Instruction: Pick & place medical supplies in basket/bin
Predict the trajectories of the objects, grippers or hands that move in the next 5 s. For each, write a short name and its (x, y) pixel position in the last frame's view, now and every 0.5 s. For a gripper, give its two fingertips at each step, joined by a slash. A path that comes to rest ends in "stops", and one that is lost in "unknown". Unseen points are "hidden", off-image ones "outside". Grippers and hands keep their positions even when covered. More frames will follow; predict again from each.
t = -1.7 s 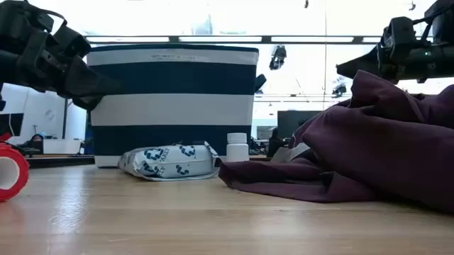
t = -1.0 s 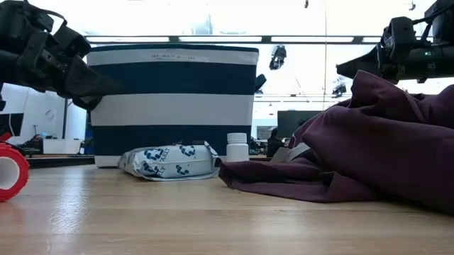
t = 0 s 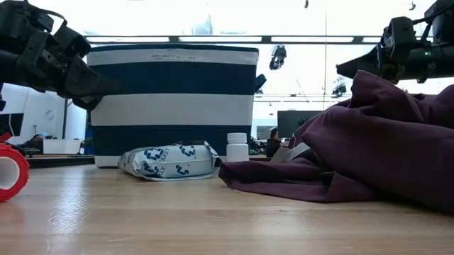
small white container: hidden hidden hidden hidden hidden hidden hidden hidden (304, 81) (269, 30) (237, 30)
robot's right gripper: (336, 69)/(336, 70) (336, 63)/(336, 65) (336, 62)/(336, 64) (324, 41)/(327, 52) (310, 85)/(324, 92) (320, 141)/(335, 142) (325, 167)/(340, 166) (330, 163)/(335, 163) (292, 84)/(295, 86) (263, 22)/(264, 25) (226, 22)/(227, 25)

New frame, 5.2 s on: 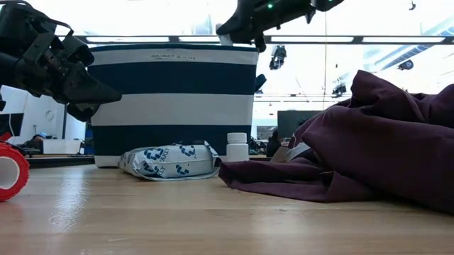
white pill bottle: (238, 151) (238, 151) (238, 151) (238, 151) (238, 151) (238, 151) (238, 151) (235, 146) (228, 34) (215, 26) hidden
robot's right gripper: (216, 33)/(219, 38) (216, 25)/(223, 38) outside/(223, 6) (251, 37)/(246, 57) (237, 96)/(241, 107) (232, 128)/(240, 131) (225, 147)/(236, 149) (227, 146)/(234, 149) (223, 16)/(224, 32) (211, 15)/(216, 25) (188, 48)/(195, 55)

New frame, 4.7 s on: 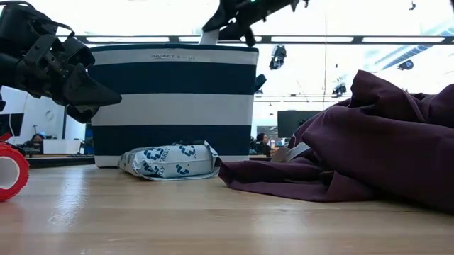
robot's right gripper: (203, 30)/(209, 37) (183, 69)/(191, 74) (176, 107)/(184, 111) (177, 118)/(185, 122) (172, 102)/(187, 109) (177, 26)/(187, 44) outside outside/(268, 18) (175, 42)/(203, 71) (189, 102)/(212, 121) (171, 102)/(192, 120)

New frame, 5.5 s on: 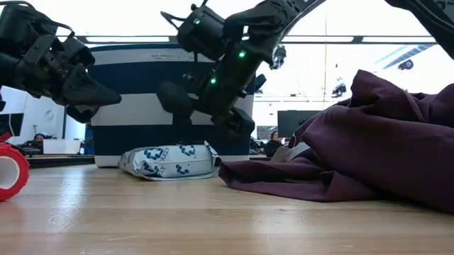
white and blue wipes pack: (169, 161) (173, 161) (192, 78) (209, 4) (211, 24) (197, 48) hidden hidden hidden hidden hidden
robot's left gripper: (115, 101)/(115, 101) (115, 101)/(115, 101) (115, 102)/(115, 102) (115, 102)/(115, 102) (115, 102)/(115, 102) (115, 102)/(115, 102) (115, 102)/(115, 102) (115, 102)/(115, 102) (116, 99)/(116, 99) (121, 84)/(121, 84) (123, 77)/(122, 75)
robot's right gripper: (172, 143)/(200, 150) (178, 160)/(193, 164) (178, 112)/(179, 112) outside (217, 15)/(217, 15) (215, 55)/(215, 55) (213, 60)/(218, 63) (215, 20)/(222, 32) outside (314, 13)/(313, 15) (333, 45)/(333, 45)

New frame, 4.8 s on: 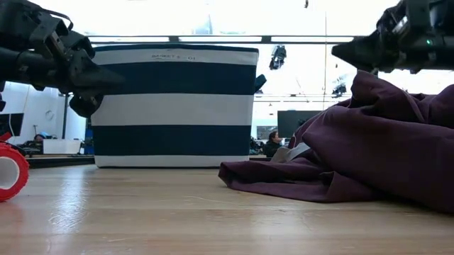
red bandage roll: (5, 172) (5, 172) (5, 172) (5, 172) (5, 172) (5, 172) (6, 172) (43, 150) (203, 32) (216, 29) hidden
robot's left gripper: (121, 84)/(121, 84) (124, 29)/(116, 14) (136, 1)/outside (189, 1)/outside (148, 15)/outside (31, 76)/outside outside outside (208, 38)/(210, 31) (216, 27)/(219, 26) (171, 85)/(173, 85)
robot's right gripper: (331, 49)/(331, 49) (330, 51)/(330, 51) (330, 52)/(330, 52) (330, 52)/(330, 52) (330, 53)/(330, 53) (330, 53)/(330, 53) (330, 53)/(330, 53) (330, 53)/(330, 53) (330, 53)/(330, 53) (330, 53)/(330, 53) (329, 62)/(329, 62)

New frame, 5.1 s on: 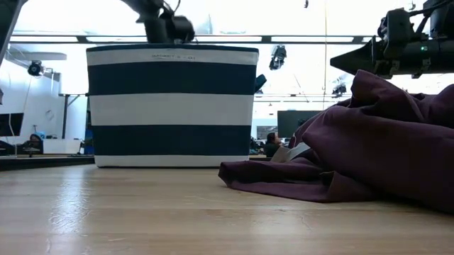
robot's left gripper: (166, 94)/(167, 94) (155, 112)/(157, 113) (168, 93)/(175, 91) outside outside (121, 3)/(121, 3) (101, 26)/(101, 26) (99, 35)/(99, 35) (101, 56)/(101, 56) (102, 53)/(102, 53) (104, 66)/(104, 66)
robot's right gripper: (329, 62)/(329, 62) (329, 65)/(329, 65) (329, 65)/(329, 65) (329, 65)/(329, 65) (330, 54)/(330, 54) (332, 49)/(332, 49) (336, 42)/(336, 42) (339, 56)/(339, 56) (358, 52)/(358, 52) stops

